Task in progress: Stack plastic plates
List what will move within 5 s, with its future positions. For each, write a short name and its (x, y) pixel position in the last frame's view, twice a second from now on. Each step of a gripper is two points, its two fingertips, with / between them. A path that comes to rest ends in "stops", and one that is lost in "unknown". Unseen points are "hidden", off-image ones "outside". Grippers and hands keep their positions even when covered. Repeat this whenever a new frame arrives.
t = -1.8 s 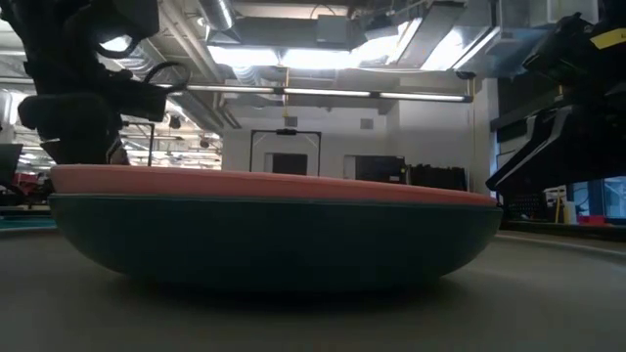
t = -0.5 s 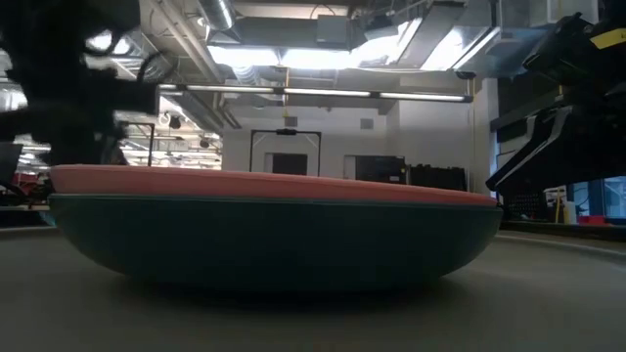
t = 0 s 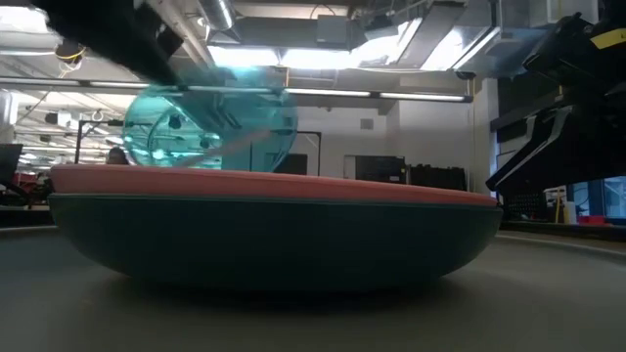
translucent teal plate: (210, 125) (248, 80) hidden hidden hidden hidden hidden hidden hidden hidden hidden
robot's left gripper: (171, 83)/(171, 83) outside (215, 39)/(206, 32) (195, 35)/(149, 0) (203, 52)/(163, 26) (203, 56)/(164, 30) (203, 56)/(164, 30) (203, 56)/(164, 30) (206, 56)/(167, 32) (206, 51)/(169, 26) (151, 23)/outside
robot's right gripper: (499, 182)/(492, 180) (499, 182)/(492, 179) (498, 180)/(491, 178) (500, 182)/(493, 180) outside outside outside outside outside (540, 82)/(540, 83) (400, 69)/(400, 70)

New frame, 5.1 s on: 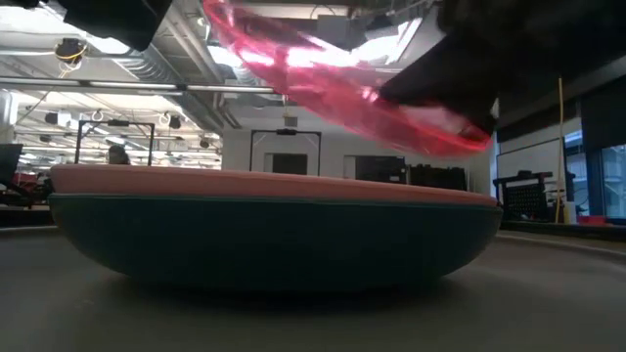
translucent pink plate: (346, 80) (354, 162) hidden hidden hidden hidden hidden hidden hidden hidden hidden
robot's left gripper: (150, 21)/outside (148, 22)/(111, 1) (147, 43)/(114, 24) outside outside outside outside outside outside (153, 46)/(153, 46) (246, 96)/(246, 96)
robot's right gripper: (384, 84)/(384, 84) (363, 115)/(364, 136) (371, 90)/(365, 124) (378, 98)/(369, 130) (381, 109)/(372, 138) (385, 119)/(376, 146) (385, 119)/(376, 146) (385, 119)/(376, 146) (389, 118)/(378, 147) (399, 48)/(387, 86) (401, 48)/(389, 86)

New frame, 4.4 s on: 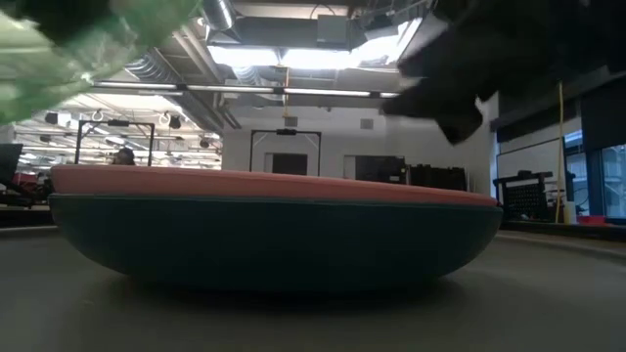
robot's left gripper: (124, 52)/(124, 52) (239, 81)/(239, 81) (245, 112)/(239, 102) (221, 40)/(213, 33) (220, 82)/(219, 81) (177, 82)/(176, 82) (165, 81)/(165, 81) (159, 83)/(159, 83) stops
robot's right gripper: (395, 67)/(383, 103) (401, 47)/(389, 85) (402, 51)/(390, 88) (393, 62)/(385, 94) (400, 70)/(393, 85) (442, 55)/(441, 56) (508, 57)/(508, 57) (531, 52)/(531, 52) (536, 65)/(536, 65) (532, 68)/(531, 68) (532, 68)/(531, 68)

